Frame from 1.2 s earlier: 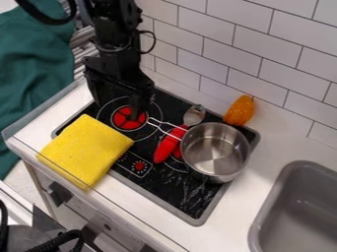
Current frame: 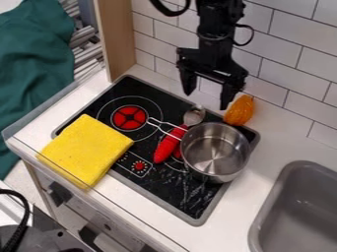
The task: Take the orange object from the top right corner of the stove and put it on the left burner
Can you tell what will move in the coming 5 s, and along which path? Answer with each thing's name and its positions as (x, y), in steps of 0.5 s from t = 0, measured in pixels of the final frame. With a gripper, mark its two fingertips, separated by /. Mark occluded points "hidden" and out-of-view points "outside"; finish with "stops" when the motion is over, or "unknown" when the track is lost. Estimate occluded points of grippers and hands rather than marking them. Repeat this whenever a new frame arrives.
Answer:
orange toy pepper: (240, 111) (240, 111) (240, 111) (239, 111) (238, 112) (212, 110) (167, 108) (123, 105) (102, 105) (114, 111) (127, 117)
black robot gripper: (188, 94)/(223, 109) (206, 93)/(240, 106) (224, 94)/(258, 109) (222, 109)/(254, 124) (221, 119)/(242, 128) (193, 124)/(211, 131) (149, 125)/(166, 132) (104, 126)/(122, 133) (78, 126)/(97, 133) (78, 123)/(103, 132) (79, 120)/(108, 131)

